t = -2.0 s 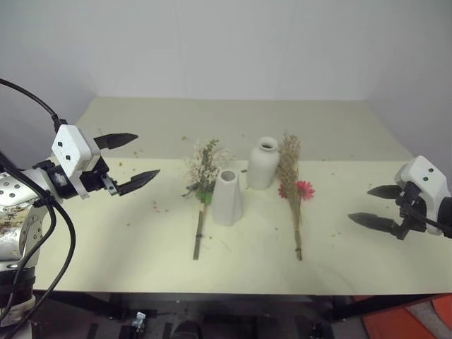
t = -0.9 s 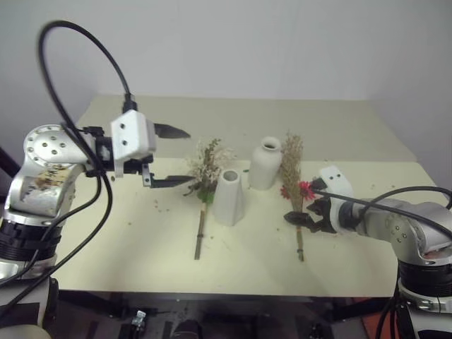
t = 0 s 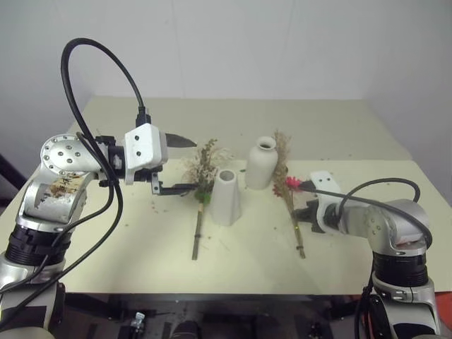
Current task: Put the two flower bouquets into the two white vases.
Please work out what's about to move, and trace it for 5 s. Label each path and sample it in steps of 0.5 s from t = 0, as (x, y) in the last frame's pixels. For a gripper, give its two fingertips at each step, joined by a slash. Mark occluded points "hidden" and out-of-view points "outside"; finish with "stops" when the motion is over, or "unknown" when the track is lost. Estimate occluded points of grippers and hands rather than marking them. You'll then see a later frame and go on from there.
dried grass bouquet with red flowers: (287, 187) (346, 126) (341, 60) (314, 21) (299, 46) (280, 61) (264, 79) (258, 94) (261, 96) (264, 97) (266, 97)
left gripper: (197, 145)/(198, 186) (194, 144)/(198, 184) (184, 141)/(192, 180) (172, 139)/(186, 174) (171, 140)/(184, 175) (171, 143)/(184, 178) (170, 143)/(184, 177) (164, 149)/(179, 180) (136, 181)/(156, 194) (148, 196)/(165, 201) (171, 198)/(183, 202)
right gripper: (294, 211)/(290, 214) (333, 164)/(329, 166) (320, 109)/(316, 111) (295, 70)/(291, 71) (282, 94)/(278, 95) (272, 115)/(268, 117) (266, 128)/(258, 131) (282, 133)/(257, 145) (287, 150)/(266, 174) (283, 162)/(265, 191) (280, 172)/(262, 203)

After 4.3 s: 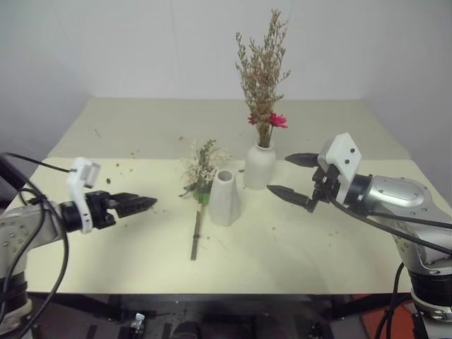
dried grass bouquet with red flowers: (263, 97) (265, 97) (267, 97) (268, 97) (266, 97) (272, 98) (269, 97) stops
bouquet with pink roses and white flowers: (203, 188) (204, 188) (205, 187) (206, 187) (207, 189) (169, 69) (177, 34) (207, 47) (217, 62) (228, 83) (232, 101)
left gripper: (138, 196)/(157, 200) (162, 197)/(176, 202) (185, 199)/(194, 203) (204, 201)/(209, 205) (203, 205)/(206, 208) (177, 99)/(181, 102) (190, 71)/(194, 73) (215, 89)/(219, 92) (223, 104)/(227, 107) (230, 129)/(234, 132) (229, 150)/(234, 156)
right gripper: (285, 158)/(266, 186) (281, 168)/(263, 198) (278, 177)/(261, 210) (275, 185)/(258, 219) (276, 186)/(259, 219) (275, 185)/(258, 217) (278, 186)/(260, 217) (282, 187)/(262, 217) (283, 186)/(263, 215) stops

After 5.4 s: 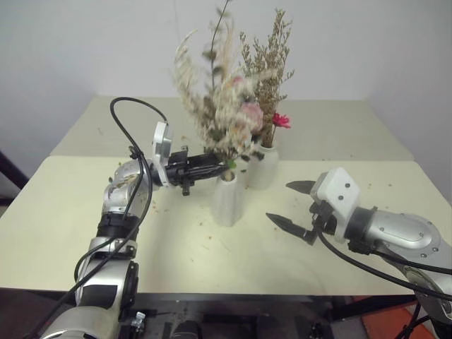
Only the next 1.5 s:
bouquet with pink roses and white flowers: (222, 114) (219, 118) (215, 122) (212, 126)
left gripper: (220, 155)/(228, 167) (178, 148)/(192, 168) (136, 141)/(156, 169) (99, 131)/(126, 167)
right gripper: (286, 184)/(266, 213) (319, 179)/(298, 208) (353, 173)/(330, 202) (384, 160)/(359, 189)

